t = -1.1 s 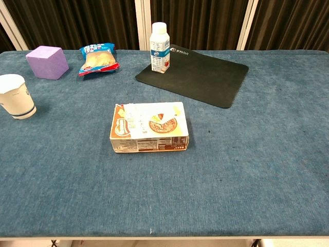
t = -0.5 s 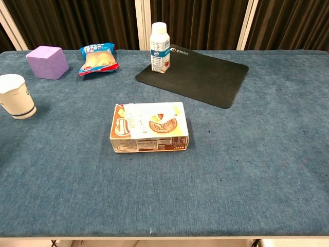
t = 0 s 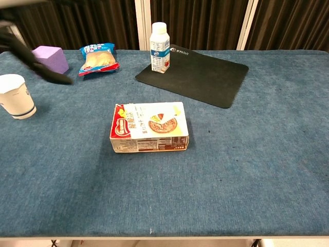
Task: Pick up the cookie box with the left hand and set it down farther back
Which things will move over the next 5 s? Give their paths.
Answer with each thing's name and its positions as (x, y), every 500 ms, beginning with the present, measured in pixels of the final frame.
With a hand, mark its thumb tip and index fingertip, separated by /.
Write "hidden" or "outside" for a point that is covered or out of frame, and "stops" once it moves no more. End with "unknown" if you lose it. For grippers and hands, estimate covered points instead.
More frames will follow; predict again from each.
cookie box: (150, 128) (150, 128) (150, 128) (151, 124) (155, 107) (174, 62) (170, 68) (157, 88) (148, 86) (137, 87) (133, 87)
left robot hand: (71, 82)/(85, 3) (155, 133)/(182, 74) (174, 143)/(186, 93) (169, 142)/(176, 95) (176, 121)/(180, 75) (191, 61)/(183, 21) (182, 67)/(172, 28) (166, 92)/(157, 52) (150, 96)/(145, 47) (135, 96)/(143, 40) (119, 86)/(141, 28)

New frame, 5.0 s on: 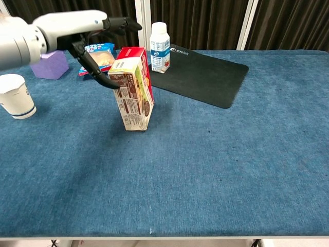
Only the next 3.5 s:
cookie box: (133, 87) (133, 87) (133, 86) (138, 80) (159, 74) (154, 94) (150, 102) (150, 102)
left robot hand: (119, 86)/(141, 28) (122, 89)/(149, 37) (128, 90)/(150, 48) (133, 79)/(147, 47) (149, 72)/(150, 43) (141, 100)/(142, 59) (110, 97)/(115, 45) (78, 75)/(84, 19)

